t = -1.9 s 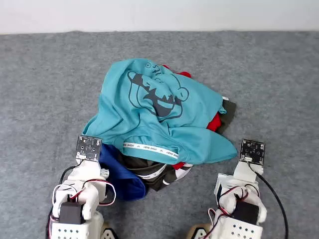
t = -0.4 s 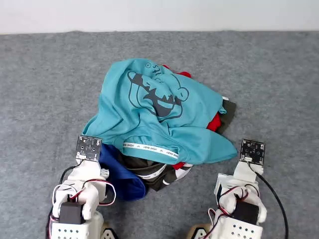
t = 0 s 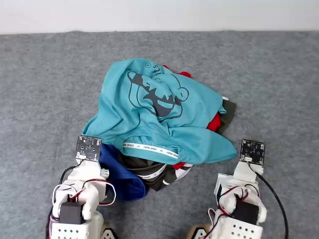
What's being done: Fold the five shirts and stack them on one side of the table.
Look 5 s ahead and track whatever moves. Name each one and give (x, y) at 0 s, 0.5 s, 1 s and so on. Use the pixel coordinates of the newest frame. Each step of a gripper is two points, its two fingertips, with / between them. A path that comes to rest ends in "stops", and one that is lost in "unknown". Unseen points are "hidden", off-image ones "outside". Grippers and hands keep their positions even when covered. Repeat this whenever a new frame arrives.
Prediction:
teal printed shirt: (156, 115) (156, 115) (156, 115) (156, 115) (156, 115) (156, 115) (156, 115) (154, 110) (140, 87) (34, 81) (17, 100)
red shirt: (178, 116) (178, 116) (178, 116) (178, 116) (178, 116) (178, 115) (178, 114) (173, 110) (152, 93) (55, 99) (30, 111)
dark olive shirt: (170, 142) (170, 142) (170, 142) (170, 142) (170, 142) (170, 142) (170, 142) (167, 138) (150, 127) (41, 126) (16, 142)
left gripper: (99, 160)/(95, 160) (99, 160)/(95, 160) (99, 148)/(94, 147) (103, 137)/(95, 133) (142, 140)/(130, 121) (176, 158)/(164, 128) (178, 154)/(167, 133) (162, 132)/(158, 127) (114, 95)/(110, 91) (2, 100)/(0, 97) outside

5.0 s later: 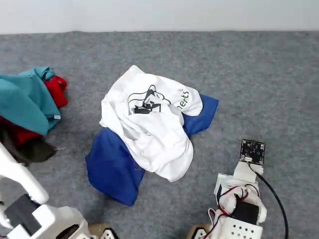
teal printed shirt: (17, 100) (18, 103) (19, 106) stops
dark olive shirt: (16, 142) (16, 146) (16, 151) (16, 153) stops
white printed shirt: (151, 121) (151, 121) (151, 121) (151, 121) (151, 121) (151, 121) (151, 121) (149, 116) (144, 105) (134, 99) (119, 101)
left gripper: outside outside outside (150, 140)/(139, 108) (150, 133)/(143, 115) (149, 134)/(144, 117) (148, 145)/(141, 117) (144, 139)/(136, 113) (128, 106)/(122, 93) (108, 88)/(102, 82) (85, 94)/(74, 84)

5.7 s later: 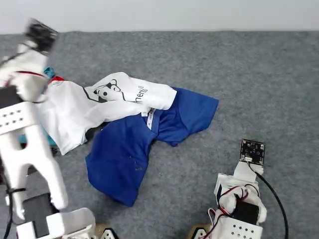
white printed shirt: (97, 105) (97, 105) (97, 106) (66, 100) (35, 94) (24, 98) (25, 106) stops
left gripper: (52, 102)/(34, 86) (108, 126)/(90, 110) (110, 128)/(93, 112) (65, 118)/(54, 107) (20, 108)/(15, 102) outside outside (56, 167)/(40, 148) (89, 182)/(77, 158) (115, 193)/(107, 166) (115, 189)/(109, 170)

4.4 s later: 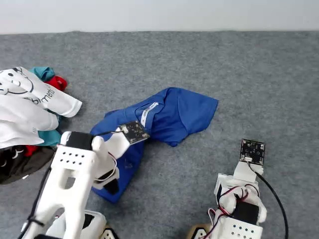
royal blue shirt: (140, 138) (140, 138) (140, 138) (140, 136) (137, 130) (133, 124) (122, 124) (104, 129) (87, 134) (87, 138) (92, 143)
left gripper: (115, 194)/(107, 165) (115, 190)/(108, 169) (115, 186)/(110, 173) (111, 177)/(107, 171) (90, 152)/(85, 148) (68, 127)/(64, 124) (44, 121)/(39, 118) (18, 128)/(14, 124) outside (27, 128)/(14, 118) (94, 102)/(69, 91)
right gripper: (232, 178)/(236, 179) (232, 178)/(236, 179) (232, 178)/(236, 179) (232, 178)/(236, 179) (232, 178)/(236, 179) (232, 178)/(236, 179) (224, 167)/(228, 168) (210, 150)/(214, 149) (204, 146)/(208, 145) (205, 151)/(209, 151) (206, 152)/(210, 151)

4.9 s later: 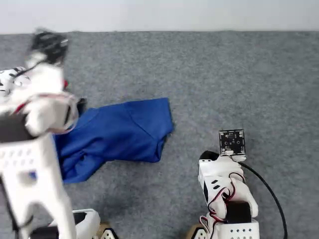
left gripper: (85, 101)/(58, 90) (131, 110)/(113, 97) (160, 116)/(149, 102) (159, 109)/(153, 101) (159, 97)/(153, 90) (159, 96)/(151, 85) (159, 101)/(150, 90) (159, 105)/(149, 93) (156, 101)/(150, 93) (154, 94)/(150, 91) (123, 86)/(118, 82)

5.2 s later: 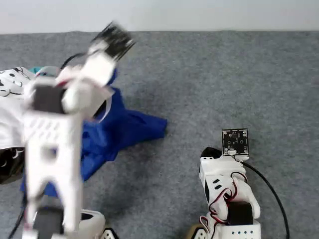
royal blue shirt: (88, 137) (82, 145) (82, 148) (81, 152) (81, 152) (82, 149) (85, 143) (87, 137) (104, 106) (127, 102) (249, 139)
left gripper: (105, 90)/(100, 86) (35, 139)/(30, 136) (32, 149)/(27, 146) (30, 159)/(25, 156) (30, 159)/(25, 156) (30, 150)/(25, 147) (32, 129)/(26, 127) (33, 107)/(27, 106) (8, 72)/(5, 72) (1, 59)/(0, 61) (0, 68)/(0, 77)
right gripper: (207, 148)/(211, 148) (208, 142)/(212, 141) (171, 152)/(175, 143) (134, 162)/(139, 144) (129, 161)/(133, 148) (130, 150)/(134, 140) (141, 123)/(145, 116) (153, 96)/(155, 93) (184, 62)/(189, 58) (244, 51)/(250, 44) (259, 92)/(279, 69)

